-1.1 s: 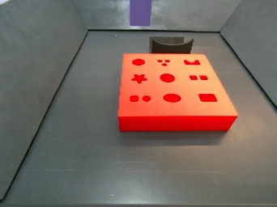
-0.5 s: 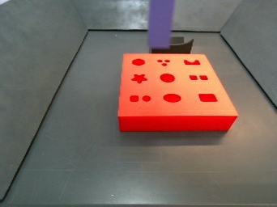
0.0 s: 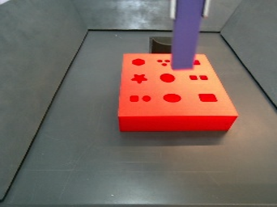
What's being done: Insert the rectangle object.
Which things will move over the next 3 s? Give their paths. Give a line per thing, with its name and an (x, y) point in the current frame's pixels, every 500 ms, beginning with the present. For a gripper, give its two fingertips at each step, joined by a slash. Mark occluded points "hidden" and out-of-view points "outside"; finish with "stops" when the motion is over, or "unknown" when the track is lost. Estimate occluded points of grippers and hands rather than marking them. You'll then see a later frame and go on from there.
purple rectangular block: (187, 32) (199, 55) (206, 62) (210, 62) (207, 66) (211, 71) (216, 75)
gripper: (201, 15)/(173, 18) (211, 45)/(186, 48) (220, 52)/(195, 54) (220, 52)/(197, 54) (216, 59)/(195, 61) (225, 60)/(203, 61) (228, 67)/(208, 69)

